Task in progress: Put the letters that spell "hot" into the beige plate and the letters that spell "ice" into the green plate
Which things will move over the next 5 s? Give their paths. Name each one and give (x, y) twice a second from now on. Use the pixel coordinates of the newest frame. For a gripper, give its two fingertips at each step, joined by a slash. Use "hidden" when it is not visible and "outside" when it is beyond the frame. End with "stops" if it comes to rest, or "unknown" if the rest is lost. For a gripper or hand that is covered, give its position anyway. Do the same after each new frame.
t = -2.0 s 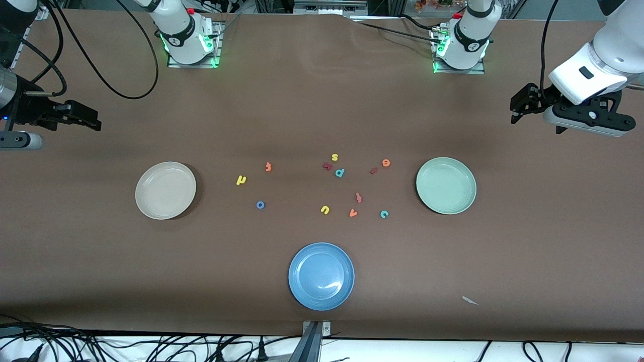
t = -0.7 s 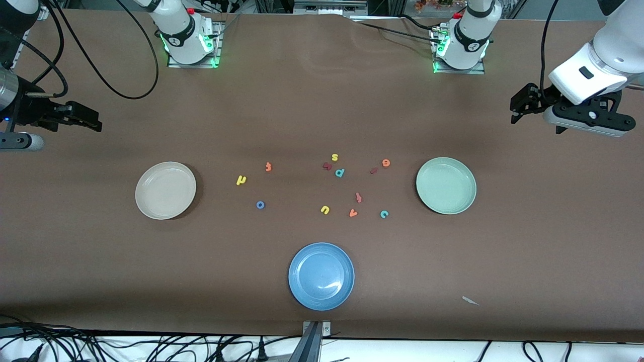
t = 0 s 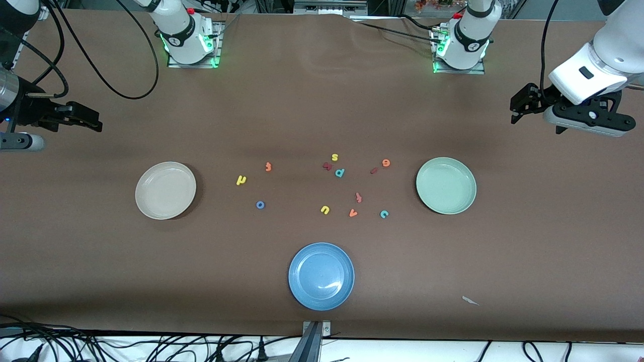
robot's left gripper: (514, 120)/(555, 129) (514, 120)/(555, 129) (512, 120)/(553, 129) (512, 120)/(553, 129) (508, 122)/(547, 131) (488, 134)/(523, 145) (433, 180)/(463, 193) (406, 210)/(435, 214) (389, 215)/(415, 212) (383, 222)/(405, 213) (374, 218)/(389, 210)
robot's right gripper: (60, 128)/(99, 128) (60, 128)/(99, 128) (60, 129)/(100, 129) (65, 129)/(104, 129) (68, 130)/(107, 130) (81, 134)/(118, 136) (121, 145)/(156, 150) (169, 156)/(199, 163) (208, 164)/(233, 171) (222, 168)/(246, 175) (226, 173)/(249, 180)

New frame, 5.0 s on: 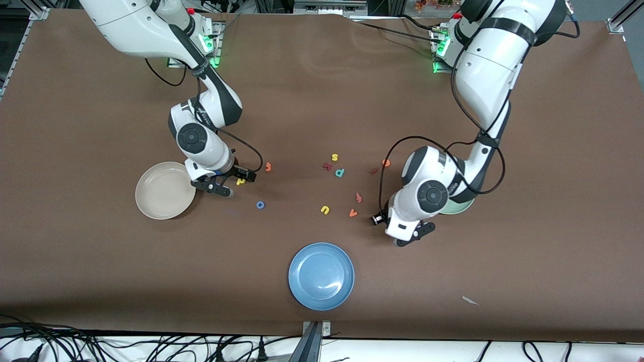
yellow letter h: (242, 180) (242, 180) (242, 180) (242, 180) (242, 180) (242, 180) (212, 181) (182, 182) (170, 183) stops
robot's left gripper: (375, 219)/(390, 211) (375, 218)/(385, 213) (377, 219)/(387, 213) (380, 220)/(389, 215) (382, 220)/(388, 216) (382, 219)/(388, 215) (403, 206)/(411, 204) (432, 187)/(440, 187) (439, 184)/(447, 185) (429, 184)/(448, 185) (401, 176)/(427, 181)
robot's right gripper: (225, 173)/(249, 180) (228, 175)/(250, 183) (230, 177)/(248, 184) (234, 180)/(248, 185) (238, 181)/(246, 184) (239, 182)/(245, 184) (212, 185)/(220, 186) (170, 183)/(178, 183) (161, 183)/(177, 183) (176, 185)/(202, 186) (220, 172)/(245, 177)

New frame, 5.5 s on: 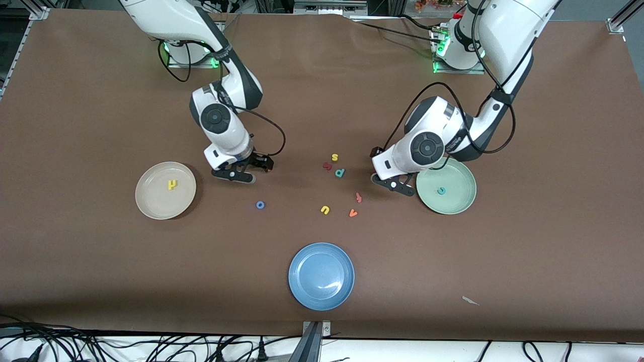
orange letter t: (268, 167) (268, 167) (268, 167) (268, 167) (268, 167) (268, 167) (268, 167) hidden hidden (178, 186) hidden
orange letter e: hidden hidden (386, 166) hidden hidden hidden hidden hidden (430, 188) stops
robot's left gripper: (379, 158)/(403, 168) (375, 155)/(395, 164) (376, 157)/(394, 166) (380, 161)/(393, 168) (386, 165)/(393, 169) (417, 178)/(424, 182) (428, 179)/(441, 188) (399, 165)/(422, 180) (372, 160)/(394, 175) (367, 160)/(386, 172) (371, 166)/(381, 172)
robot's right gripper: (241, 166)/(265, 170) (254, 166)/(277, 169) (260, 169)/(276, 171) (262, 169)/(274, 171) (263, 170)/(270, 170) (264, 170)/(269, 170) (263, 170)/(268, 171) (225, 183)/(231, 184) (181, 187)/(187, 186) (170, 186)/(180, 185) (178, 189)/(205, 188)

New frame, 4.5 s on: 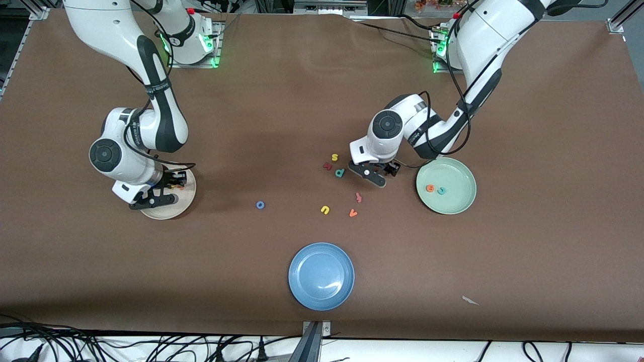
robot's left gripper: (367, 161)/(387, 172) (372, 167)/(380, 172) (382, 175)/(384, 177) (423, 181)/(425, 183) (431, 178)/(434, 179) (432, 176)/(436, 178) (421, 177)/(443, 188) (438, 164)/(470, 176) (483, 150)/(519, 155) (507, 132)/(547, 135) (505, 118)/(545, 120)
robot's right gripper: (170, 187)/(181, 185) (183, 189)/(209, 189) (217, 192)/(243, 198) (238, 198)/(262, 204) (247, 197)/(269, 203) (252, 201)/(268, 205) (253, 202)/(267, 206) (253, 204)/(265, 207) (254, 205)/(263, 207) (258, 205)/(265, 207) (210, 202)/(219, 203)

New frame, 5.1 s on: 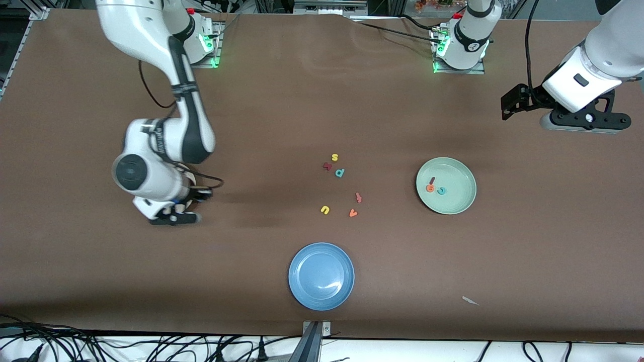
blue letter o: hidden hidden (175, 192) (183, 191) (189, 190) stops
robot's right gripper: (197, 198)/(205, 198) (160, 187)/(168, 186) (156, 192)/(177, 191) (167, 190)/(196, 189) (175, 183)/(205, 183) (136, 169)/(167, 170) (103, 142)/(137, 143) (87, 131)/(122, 132) (73, 135)/(109, 137) (71, 137)/(107, 137) (65, 136)/(101, 136)

